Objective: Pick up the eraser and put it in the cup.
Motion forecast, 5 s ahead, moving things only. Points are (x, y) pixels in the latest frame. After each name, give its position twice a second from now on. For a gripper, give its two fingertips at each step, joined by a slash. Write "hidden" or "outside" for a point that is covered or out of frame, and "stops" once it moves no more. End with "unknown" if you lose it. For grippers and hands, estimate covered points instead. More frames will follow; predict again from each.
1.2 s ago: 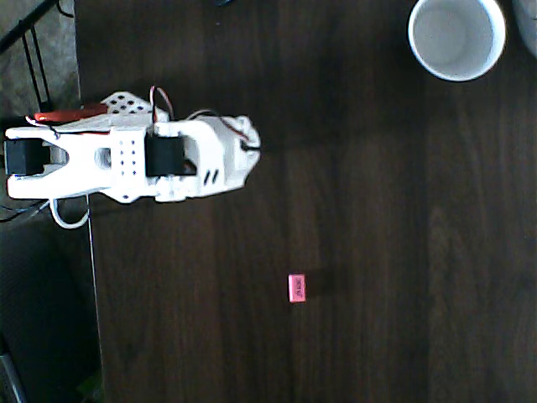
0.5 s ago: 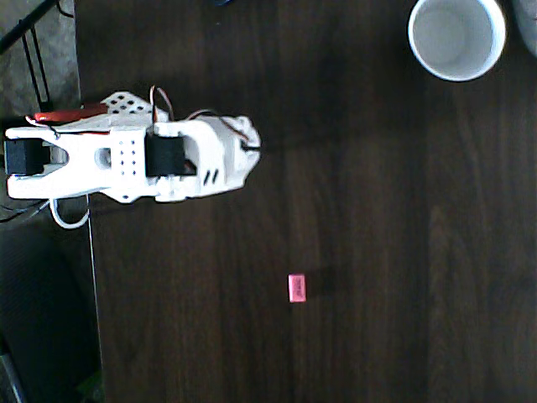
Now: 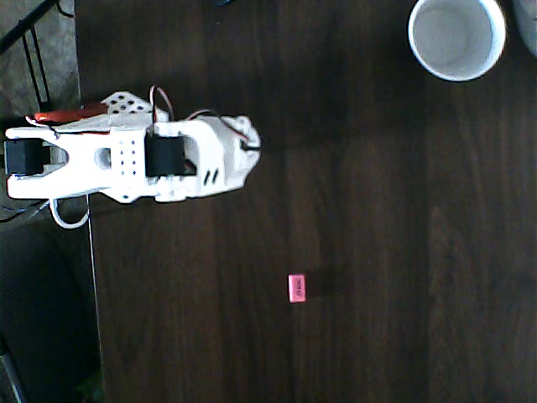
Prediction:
pink eraser: (297, 288) (297, 288) (297, 288) (297, 288) (297, 288) (297, 288) hidden hidden hidden (385, 98) (429, 53)
white robot gripper: (259, 152)/(259, 145) (259, 152)/(259, 145) (268, 164)/(269, 157) (277, 224)/(280, 216) (281, 269)/(291, 260) (278, 290)/(301, 280) (282, 294)/(309, 283) (288, 294)/(315, 281) (289, 291)/(306, 285) (361, 172)/(370, 154) (427, 63)/(428, 40)

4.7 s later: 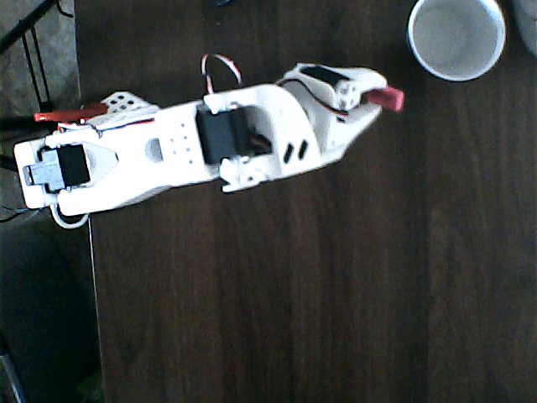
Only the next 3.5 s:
pink eraser: (385, 98) (458, 23) (473, 43) hidden (443, 43) stops
white robot gripper: (382, 107)/(386, 85) (457, 34)/(456, 11) (466, 52)/(472, 24) (457, 48)/(465, 7) (411, 59)/(411, 49) (300, 174)/(300, 164) (273, 154)/(273, 148) (262, 151)/(262, 144)

